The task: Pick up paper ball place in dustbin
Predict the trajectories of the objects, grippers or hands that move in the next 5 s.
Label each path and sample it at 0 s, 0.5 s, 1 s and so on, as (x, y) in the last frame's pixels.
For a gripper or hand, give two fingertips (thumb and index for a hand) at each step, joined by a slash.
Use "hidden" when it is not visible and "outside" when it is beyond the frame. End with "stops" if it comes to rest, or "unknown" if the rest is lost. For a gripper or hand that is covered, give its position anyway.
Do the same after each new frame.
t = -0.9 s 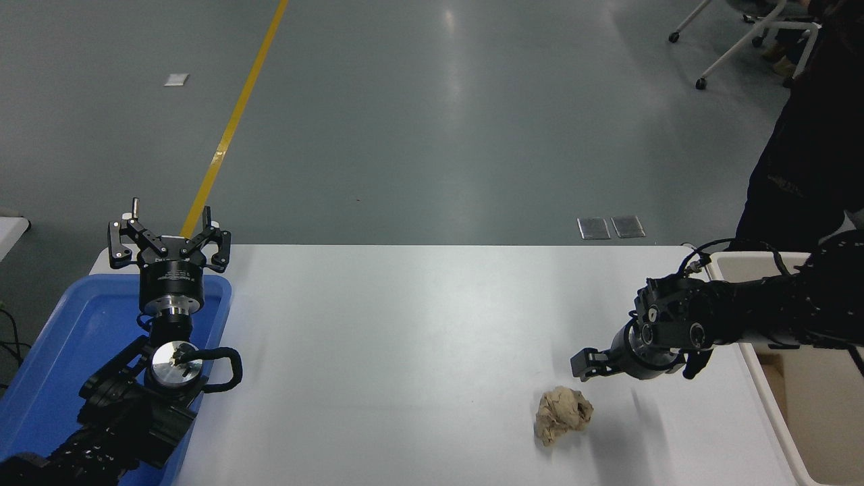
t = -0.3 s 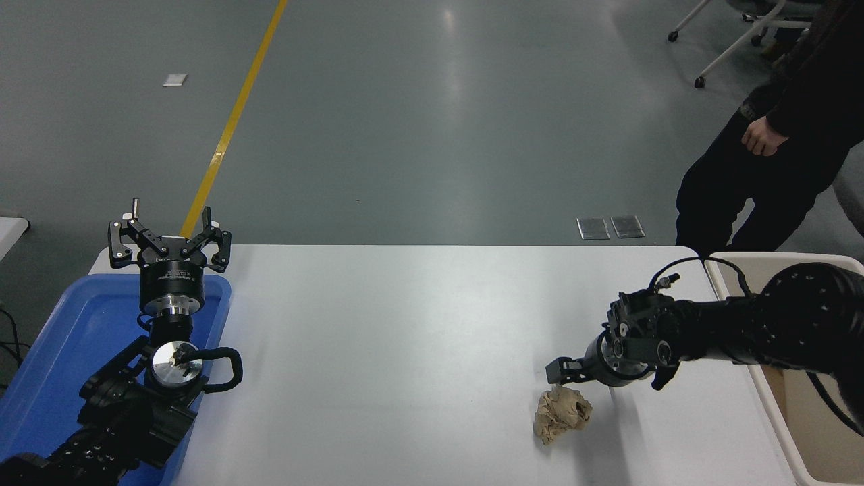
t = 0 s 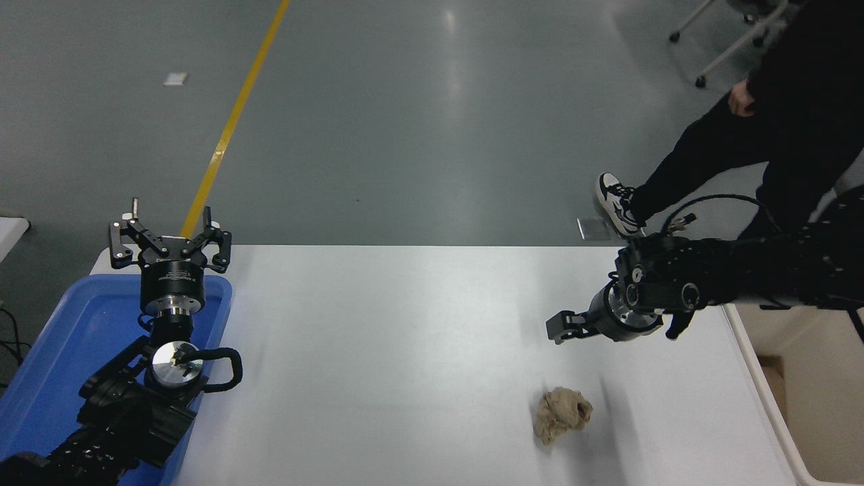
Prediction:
crumpled brown paper ball: (563, 414) (563, 414) (563, 414) (563, 414) (562, 416) (565, 418) (605, 393) (666, 258) (732, 221) (851, 223) (841, 178)
human hand: (730, 103)/(737, 115) (709, 49)/(714, 59) (716, 21)/(723, 30) outside outside outside outside outside outside outside (815, 43)/(820, 48)
robot's right gripper: (562, 339)/(615, 337) (602, 245)/(668, 247) (599, 298)/(670, 308) (556, 370)/(617, 374) (542, 400)/(595, 400) (569, 403)/(569, 403) (610, 372)/(610, 372) (664, 221)/(664, 221) (732, 182)/(732, 182) outside (858, 177)/(858, 177)

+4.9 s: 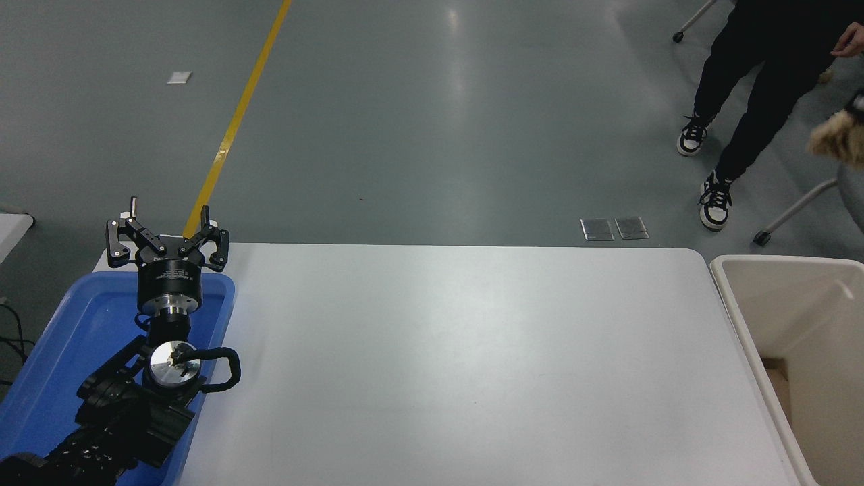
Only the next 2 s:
crumpled brown paper ball: (841, 138) (840, 391) (840, 389) (840, 388) hidden
human hand: (833, 50)/(838, 55) (717, 6)/(724, 13) (729, 37)/(734, 49) (708, 70)/(714, 82) (698, 76)/(705, 86)
robot's right gripper: outside (862, 373)/(862, 373) (860, 371)/(860, 371) (841, 359)/outside (831, 350)/outside

